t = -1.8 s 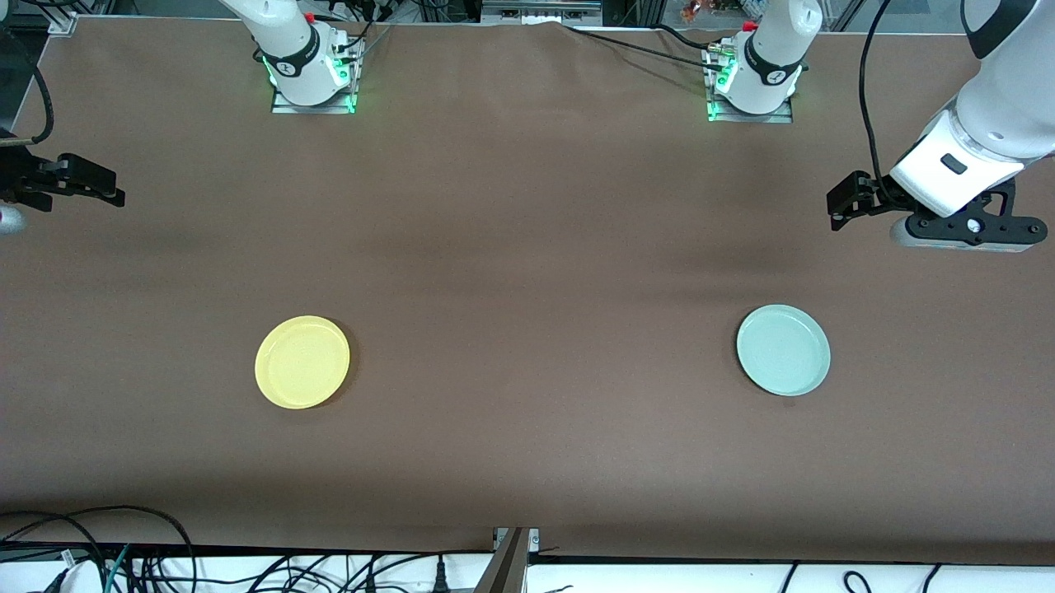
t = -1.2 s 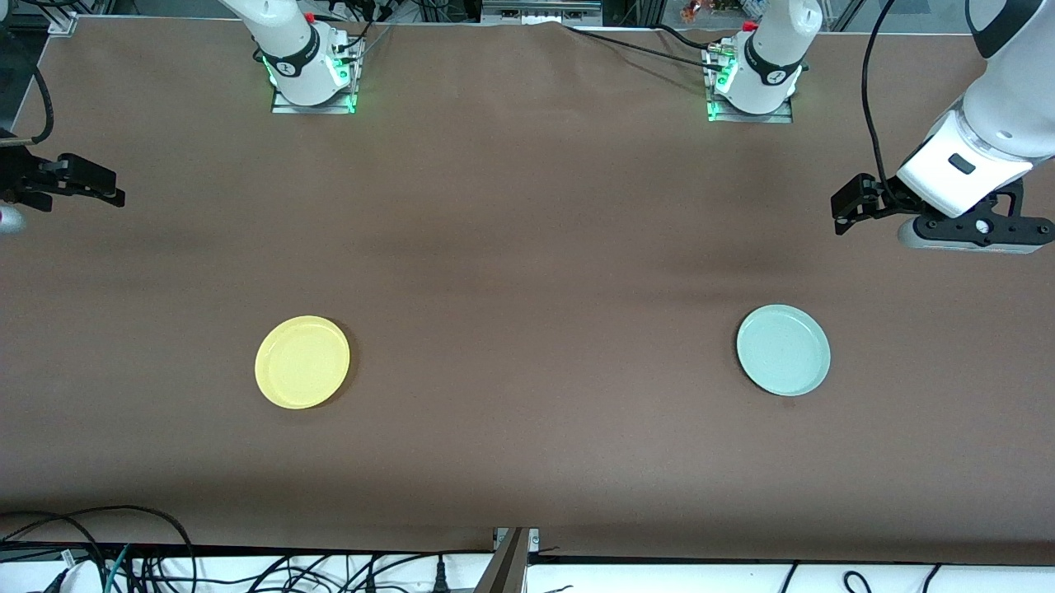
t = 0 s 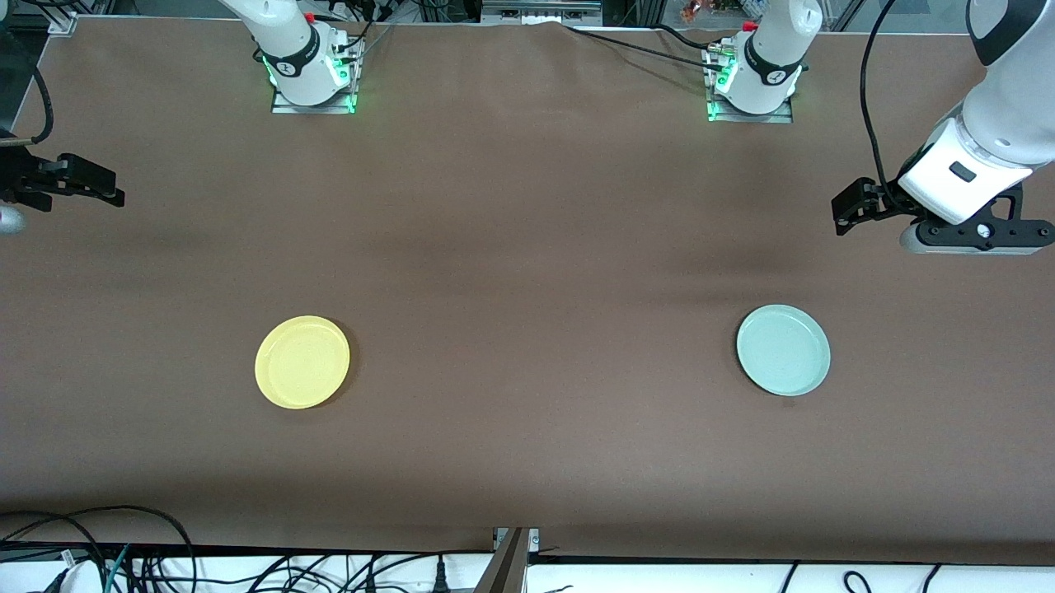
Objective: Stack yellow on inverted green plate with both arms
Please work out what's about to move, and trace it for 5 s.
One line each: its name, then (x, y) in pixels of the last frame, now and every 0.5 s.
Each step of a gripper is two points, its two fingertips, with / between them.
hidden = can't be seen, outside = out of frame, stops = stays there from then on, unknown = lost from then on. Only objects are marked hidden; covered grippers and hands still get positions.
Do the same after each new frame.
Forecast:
robot's left gripper: (840, 228)/(909, 229) (841, 228)/(910, 229) (841, 228)/(910, 229) (841, 229)/(910, 229) (840, 229)/(909, 230) (840, 229)/(909, 230) (841, 230)/(909, 230) (841, 230)/(909, 230) (854, 214)/(926, 214) (867, 205)/(941, 201) (865, 218)/(936, 214)

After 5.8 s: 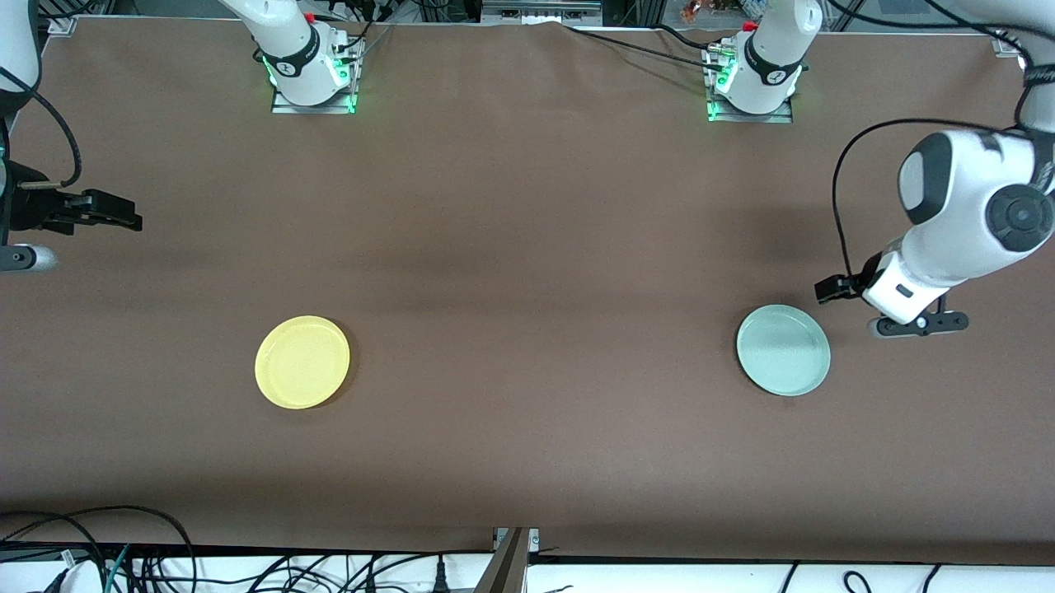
pale green plate: (783, 349) (783, 349) (783, 349) (783, 349) (783, 349) (783, 349) (783, 349) (782, 349) (781, 354) (777, 365) (717, 358)
robot's left gripper: (822, 297)/(873, 293) (798, 326)/(844, 323) (808, 339)/(852, 334) (820, 346)/(848, 345) (825, 350)/(840, 350) (822, 350)/(834, 350) (819, 349)/(831, 349) (823, 349)/(827, 349) (824, 351)/(826, 351) (827, 366)/(828, 366) (774, 365)/(776, 365)
robot's right gripper: (74, 227)/(136, 224) (91, 254)/(151, 251) (161, 315)/(210, 313) (200, 334)/(244, 334) (225, 336)/(263, 339) (235, 345)/(272, 350) (246, 350)/(281, 355) (261, 353)/(273, 354) (263, 358)/(265, 359) (259, 361)/(261, 361) (250, 355)/(251, 354)

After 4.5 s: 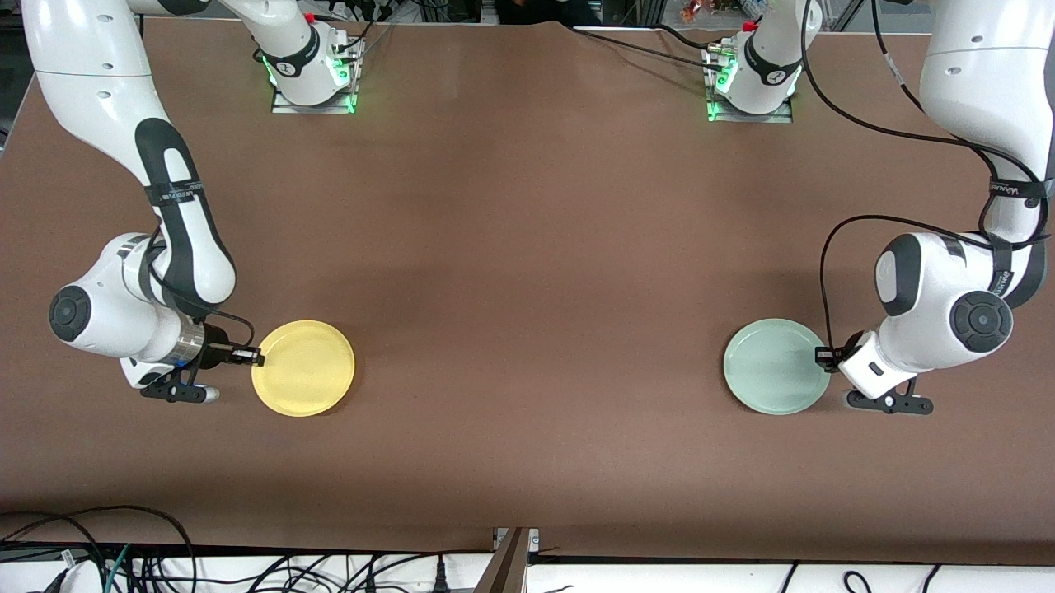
yellow plate: (303, 367) (297, 353) (289, 336) stops
pale green plate: (776, 366) (716, 358) (661, 351) (637, 341) (615, 331) (594, 320) (581, 310) (570, 301) (554, 289) (542, 285) (541, 290)
robot's left gripper: (827, 367)/(828, 367) (771, 364)/(773, 365) (696, 341)/(697, 341) (678, 344)/(679, 344) (630, 324)/(631, 324) (602, 300)/(602, 300) (589, 291)/(589, 290) (572, 276)/(573, 276) (548, 261)/(553, 256) (503, 242)/(522, 229) (479, 258)/(512, 250)
robot's right gripper: (259, 361)/(260, 362) (250, 354)/(251, 354) (241, 336)/(242, 335) stops

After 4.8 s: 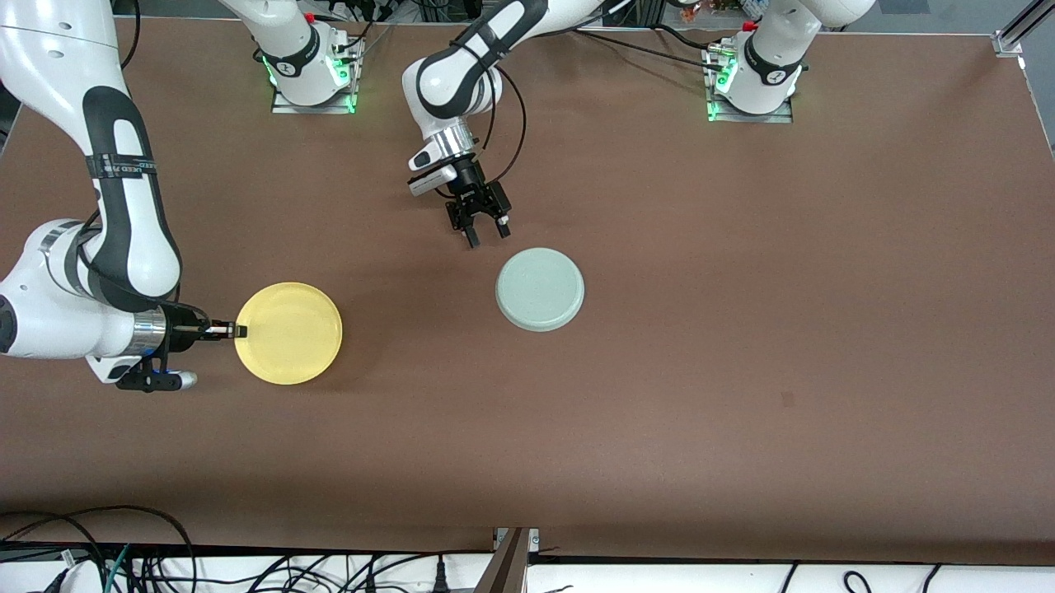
yellow plate: (288, 333) (292, 333) (341, 328) (424, 306) (491, 282) (523, 271) (541, 267) (541, 273) stops
robot's left gripper: (478, 246)/(506, 237) (488, 275)/(528, 265) (543, 317)/(597, 312) (667, 319)/(730, 316) (798, 280)/(868, 283) (873, 226)/(943, 234) (885, 207)/(951, 213) (883, 214)/(950, 221) (888, 216)/(957, 223) (894, 230)/(965, 235) (895, 232)/(966, 237)
robot's right gripper: (242, 332)/(243, 332) (245, 332)/(246, 332) (288, 328)/(290, 328) (381, 303)/(382, 303) (449, 280)/(451, 280) (490, 269)/(491, 269) (498, 267)/(499, 267) (499, 274)/(500, 274) (491, 282)/(504, 282) (383, 309)/(430, 308) (256, 307)/(309, 303)

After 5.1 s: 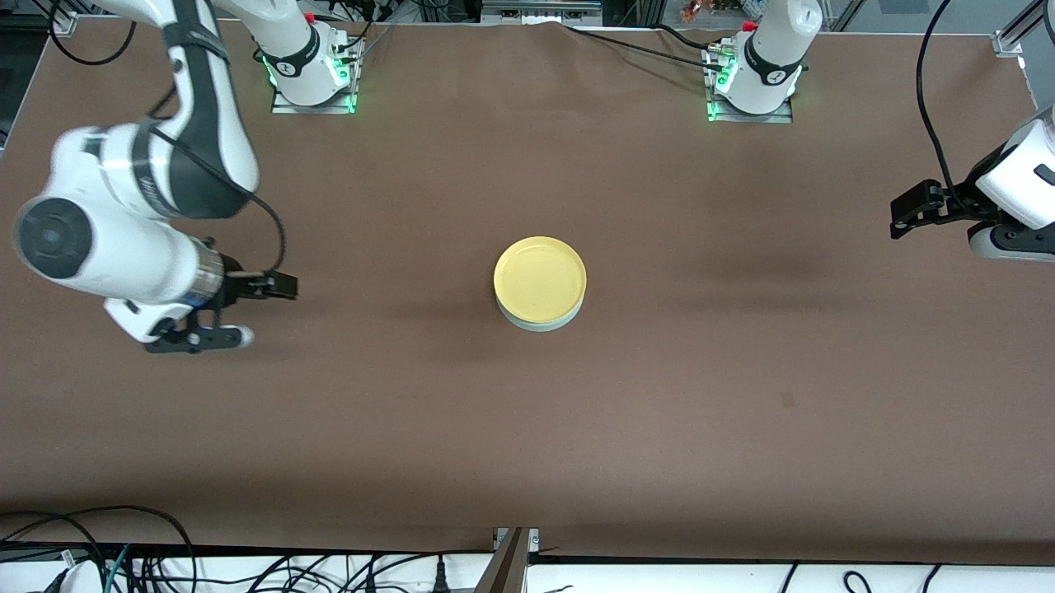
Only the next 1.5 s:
robot's right gripper: (235, 298)/(289, 294) (134, 253)/(191, 245) (34, 206)/(102, 199) (49, 200)/(117, 195)

